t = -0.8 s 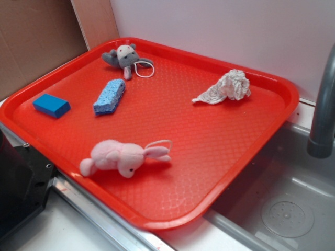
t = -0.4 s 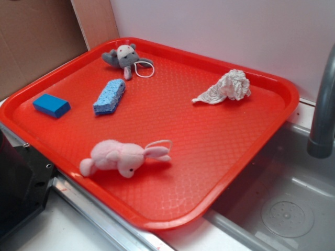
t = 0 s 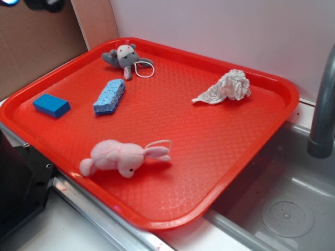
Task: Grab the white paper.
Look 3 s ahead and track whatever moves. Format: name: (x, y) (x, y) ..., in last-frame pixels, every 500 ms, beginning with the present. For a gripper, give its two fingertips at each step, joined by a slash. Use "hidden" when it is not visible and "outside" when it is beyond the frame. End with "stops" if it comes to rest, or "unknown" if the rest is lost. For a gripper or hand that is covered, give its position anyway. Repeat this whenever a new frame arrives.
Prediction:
crumpled white paper: (227, 88) (227, 88) (228, 89) (231, 89) (203, 73) (167, 54) (110, 42)
black robot gripper: (4, 4)/(43, 10) (102, 46)/(145, 50) (173, 69)/(214, 77) (213, 84)/(248, 96) (190, 71)/(218, 81) (155, 52)/(177, 58) (98, 40)/(117, 45)

